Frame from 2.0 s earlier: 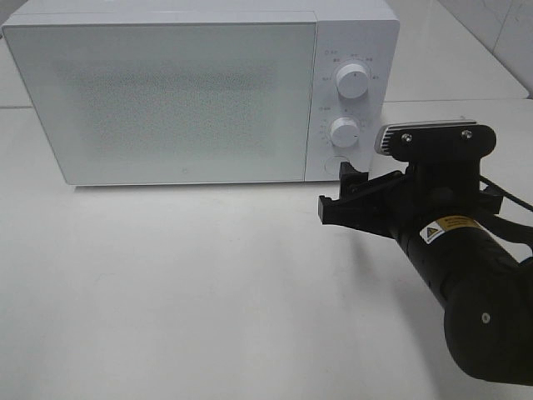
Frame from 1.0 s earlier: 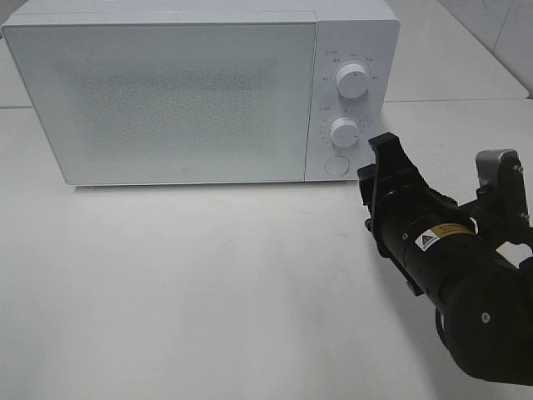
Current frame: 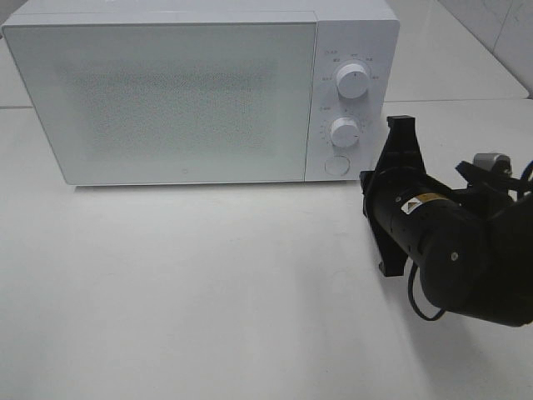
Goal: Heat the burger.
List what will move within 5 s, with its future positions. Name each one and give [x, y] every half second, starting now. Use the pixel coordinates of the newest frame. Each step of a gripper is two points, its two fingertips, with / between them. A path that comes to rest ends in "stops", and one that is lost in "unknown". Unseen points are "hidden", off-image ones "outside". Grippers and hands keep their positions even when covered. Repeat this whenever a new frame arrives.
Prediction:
white microwave door: [171, 102] [171, 102] [171, 102] [171, 102] [171, 102] [171, 102] [171, 102] [162, 129] [119, 166] [91, 181] [89, 182]
right gripper: [385, 152]/[377, 203] [357, 154]/[353, 188] [341, 160]/[341, 173] [345, 158]/[344, 167] [341, 162]/[340, 170] stops

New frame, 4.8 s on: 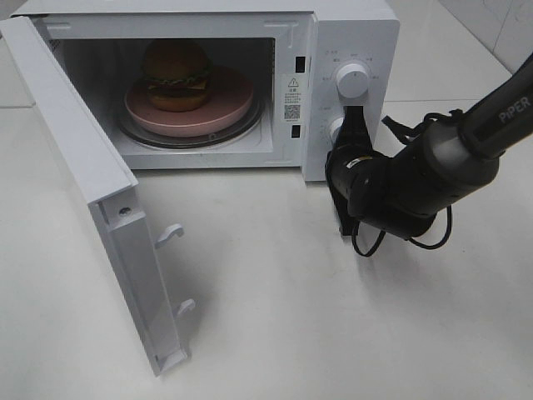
right gripper: [338, 157]/[337, 164] [336, 168]/[337, 175] [324, 186]/[326, 191] [323, 207]/[325, 213] [334, 226]/[339, 233] [356, 215]/[368, 223] [354, 204]/[372, 210] [345, 194]/[369, 197] [296, 179]/[314, 180] [246, 162]/[256, 166] [215, 151]/[222, 160]

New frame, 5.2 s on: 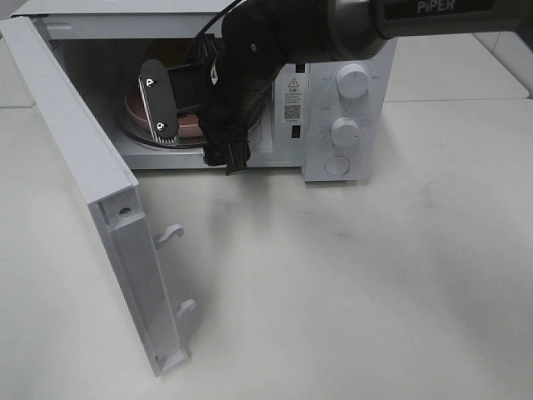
burger: [177, 76] [177, 76] [177, 76] [177, 76] [178, 77] [177, 81] [177, 85] [168, 92] [169, 105] [191, 123] [221, 138]
pink plate: [189, 102] [189, 102] [189, 102] [189, 102] [192, 106] [193, 110] [194, 114] [192, 119] [196, 131] [219, 151] [252, 169]
right gripper: [207, 148]/[212, 159] [205, 140]/[210, 154] [203, 133]/[207, 150] [201, 126]/[204, 145] [204, 130]/[205, 141] [208, 134]/[209, 145] [212, 139]/[212, 149] [220, 149]/[220, 158] [231, 165]/[232, 174] [255, 189]/[257, 200] [286, 214]/[288, 226]

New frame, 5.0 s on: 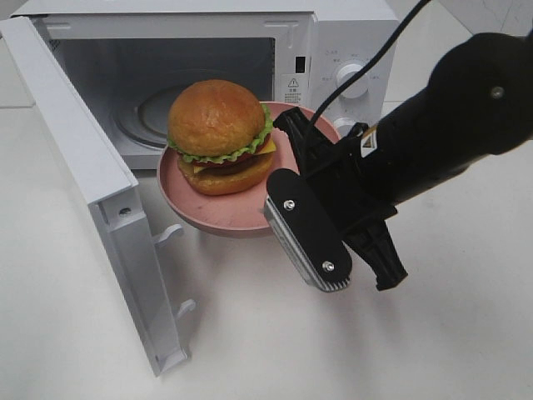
burger: [221, 138] [260, 157] [304, 172] [363, 174] [476, 143] [523, 150] hidden hidden hidden hidden hidden
pink plate: [252, 169] [291, 193] [335, 216] [395, 223] [493, 194] [526, 182] hidden hidden hidden [531, 275] [531, 281]
right gripper: [286, 214]/[288, 226] [322, 250]/[329, 265] [362, 283]/[371, 301] [422, 296]/[431, 314] [491, 231]/[499, 252] outside outside [531, 274]/[531, 289] [530, 272]/[531, 287] [523, 281]/[526, 297] [516, 295]/[515, 311]

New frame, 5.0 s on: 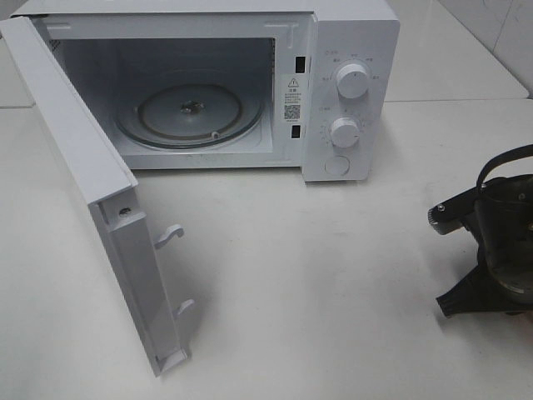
right gripper: [516, 296]/[514, 312] [523, 294]/[503, 318] [530, 293]/[513, 315] [531, 292]/[521, 312] outside outside outside outside outside outside outside

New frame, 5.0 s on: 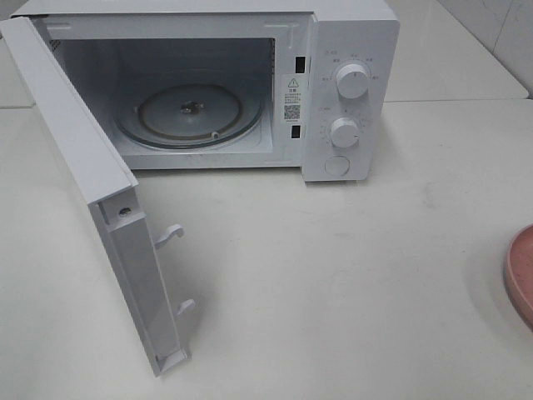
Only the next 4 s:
white microwave door: [89, 182] [89, 182] [89, 182] [89, 182] [89, 182] [89, 182] [89, 182] [136, 156] [163, 121]
left gripper: outside outside outside outside outside outside [8, 159]/[15, 162] [78, 141]/[86, 144] [129, 113]/[137, 115]

